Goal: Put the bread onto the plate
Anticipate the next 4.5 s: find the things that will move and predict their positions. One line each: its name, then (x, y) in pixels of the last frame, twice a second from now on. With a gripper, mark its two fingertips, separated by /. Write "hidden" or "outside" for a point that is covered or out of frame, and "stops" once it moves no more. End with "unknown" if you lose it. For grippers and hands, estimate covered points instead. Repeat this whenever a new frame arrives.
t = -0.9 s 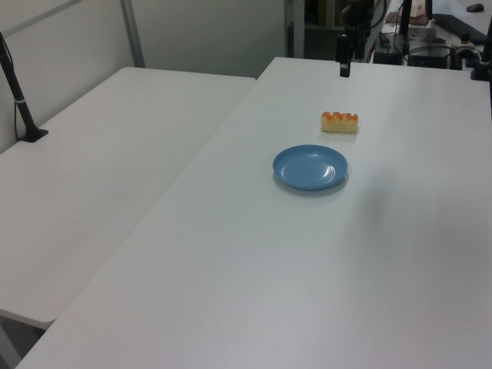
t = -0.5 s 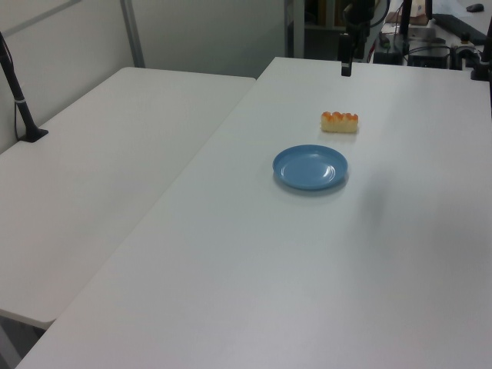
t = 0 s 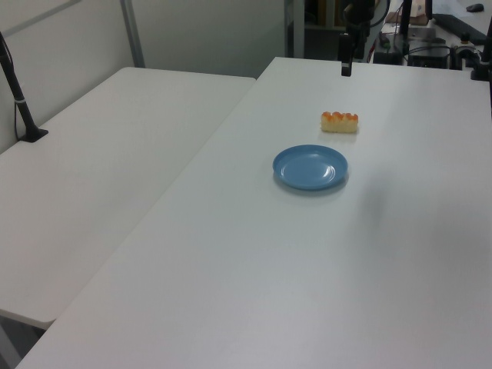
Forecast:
bread: (340, 122) (340, 122) (340, 122) (340, 122) (338, 122) (337, 119) (327, 113) (311, 137) (308, 161) (308, 164)
gripper: (358, 60)/(347, 76) (362, 57)/(354, 73) (367, 61)/(358, 75) (355, 103)/(346, 118) (348, 110)/(340, 125) (342, 118)/(340, 122) (334, 111)/(332, 114) (315, 135)/(313, 139) (315, 155)/(311, 161) (315, 145)/(306, 164)

